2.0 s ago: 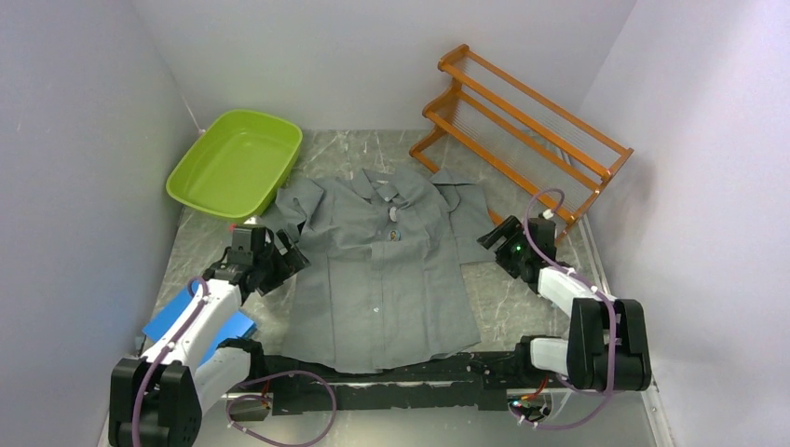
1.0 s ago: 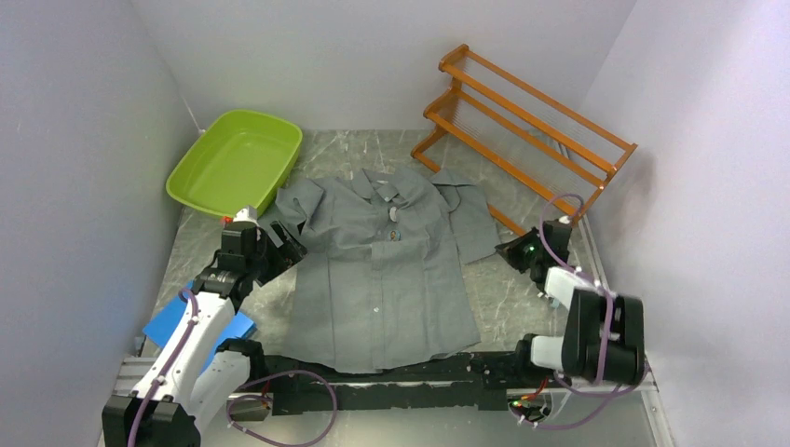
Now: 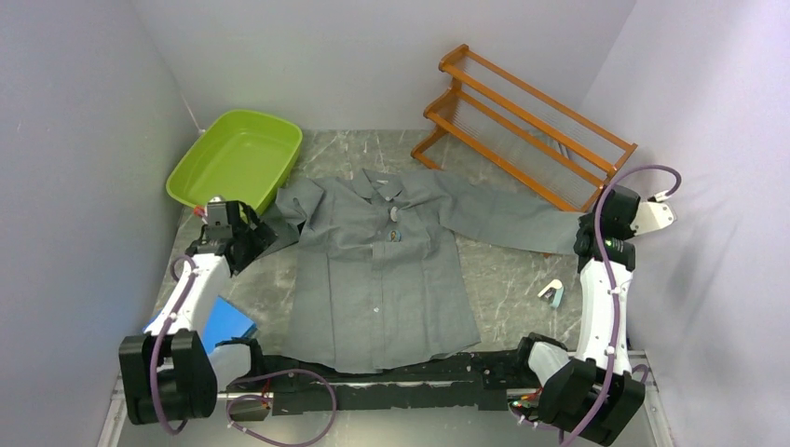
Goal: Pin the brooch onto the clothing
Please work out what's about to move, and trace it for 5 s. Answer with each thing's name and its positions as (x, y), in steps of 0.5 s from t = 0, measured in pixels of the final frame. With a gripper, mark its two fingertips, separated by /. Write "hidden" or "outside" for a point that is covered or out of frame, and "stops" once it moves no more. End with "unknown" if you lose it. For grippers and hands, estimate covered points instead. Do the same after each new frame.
grey button-up shirt: (393, 259) (390, 259) (390, 259) (388, 259) (387, 259) (380, 260) (375, 262) stops
robot's left gripper: (250, 260)/(274, 238) (232, 267)/(252, 242) (236, 255)/(241, 249) (220, 247)/(220, 247) (187, 247)/(187, 247) (156, 274)/(156, 274) (126, 315)/(139, 283) (176, 257)/(201, 225) (282, 200)/(307, 185) (368, 189)/(388, 189) (365, 194)/(378, 194)
robot's right gripper: (600, 224)/(600, 224) (599, 210)/(613, 247) (543, 187)/(556, 218) (491, 199)/(503, 222) (443, 222)/(462, 237) (437, 222)/(461, 231) (441, 221)/(467, 228) (439, 202)/(466, 206) (428, 225)/(452, 228) (427, 269)/(449, 272) (429, 280)/(451, 282)

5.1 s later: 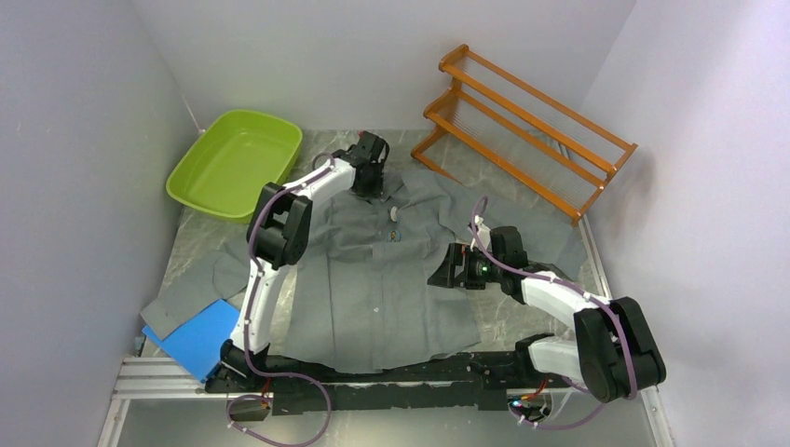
robot's left gripper: (364, 195)/(377, 196) (370, 185)/(375, 186) (360, 174)/(361, 174) (345, 167)/(363, 167) (327, 174)/(359, 173) (266, 248)/(283, 239) (249, 257)/(255, 252) (232, 261)/(237, 256) (266, 244)/(293, 225) (315, 306)/(343, 299) (319, 327)/(331, 324)
robot's right gripper: (429, 280)/(451, 282) (429, 281)/(451, 282) (427, 280)/(450, 281) (427, 278)/(450, 279) (430, 273)/(455, 273) (429, 276)/(454, 277) (426, 279)/(451, 286) (440, 272)/(468, 282) (435, 271)/(462, 276) (433, 280)/(457, 283) (441, 287)/(459, 294)

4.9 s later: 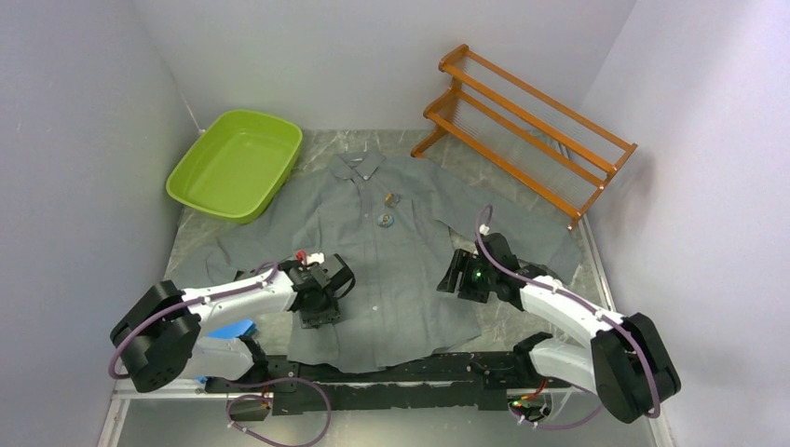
robot's left gripper: (317, 326)/(332, 322) (325, 341)/(340, 337) (310, 317)/(346, 309) (316, 236)/(349, 228) (315, 222)/(344, 215) (292, 227)/(321, 217) (278, 243)/(305, 232) (248, 241)/(278, 228) (235, 249)/(268, 238) (244, 230)/(277, 225) (245, 222)/(277, 219)
robot's right gripper: (439, 287)/(459, 294) (452, 293)/(469, 303) (453, 268)/(477, 276) (438, 220)/(470, 225) (442, 207)/(471, 213) (443, 206)/(472, 213) (443, 210)/(471, 217) (481, 212)/(514, 220) (501, 227)/(537, 235) (508, 222)/(543, 231) (508, 222)/(544, 231)

